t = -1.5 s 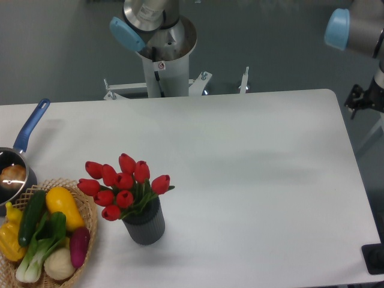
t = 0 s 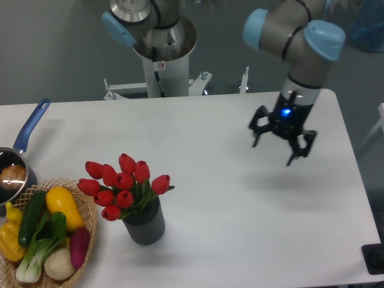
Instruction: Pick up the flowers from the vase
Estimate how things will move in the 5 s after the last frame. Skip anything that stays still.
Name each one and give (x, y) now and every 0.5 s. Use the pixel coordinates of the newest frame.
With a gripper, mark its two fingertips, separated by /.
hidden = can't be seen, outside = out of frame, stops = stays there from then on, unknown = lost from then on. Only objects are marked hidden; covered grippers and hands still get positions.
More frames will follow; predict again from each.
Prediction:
red tulip bouquet: (126, 191) (126, 191) (126, 191) (126, 191) (123, 192) (121, 195) (121, 191) (117, 174) (155, 168) (215, 169) (274, 170)
dark gray ribbed vase: (143, 219) (143, 219) (143, 219) (143, 219) (143, 219) (141, 213) (138, 205) (135, 201) (134, 199) stops
gripper: (290, 161)/(258, 145) (227, 187)/(197, 165) (195, 195)/(167, 168) (168, 200)/(142, 170) (149, 203)/(128, 176) (136, 192)/(136, 192) (139, 186)/(139, 186) (134, 171)/(134, 171) (130, 148)/(130, 148) (198, 131)/(198, 131) (281, 151)/(281, 151)

